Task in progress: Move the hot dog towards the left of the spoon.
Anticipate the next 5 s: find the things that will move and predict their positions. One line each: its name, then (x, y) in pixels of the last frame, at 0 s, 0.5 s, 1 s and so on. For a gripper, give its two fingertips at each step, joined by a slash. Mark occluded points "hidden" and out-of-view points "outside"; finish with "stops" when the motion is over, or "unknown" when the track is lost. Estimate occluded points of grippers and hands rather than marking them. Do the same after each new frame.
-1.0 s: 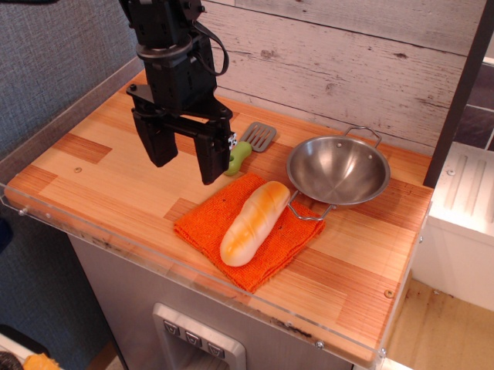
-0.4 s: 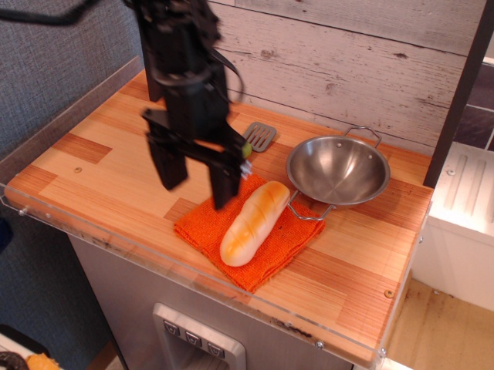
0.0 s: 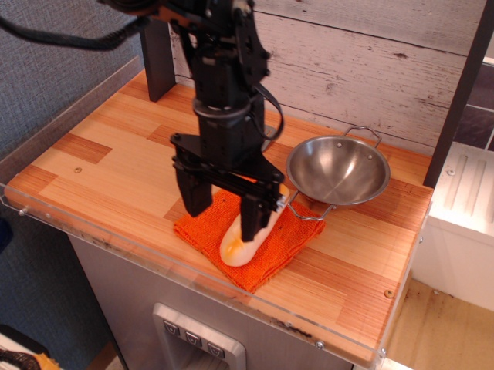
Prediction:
toy hot dog bun: (255, 224) (253, 223) (246, 217) (244, 204) (206, 123) (166, 130) (178, 131) (183, 122) (188, 121) stops
black robot gripper: (197, 214)/(249, 240) (197, 231)/(246, 255) (204, 236)/(238, 253) (201, 222)/(233, 239) (160, 146)/(193, 156) (128, 146)/(156, 154) (143, 144)/(169, 151) (149, 135)/(177, 143) (152, 137)/(192, 149) (137, 113)/(183, 129) (142, 131)/(187, 151)

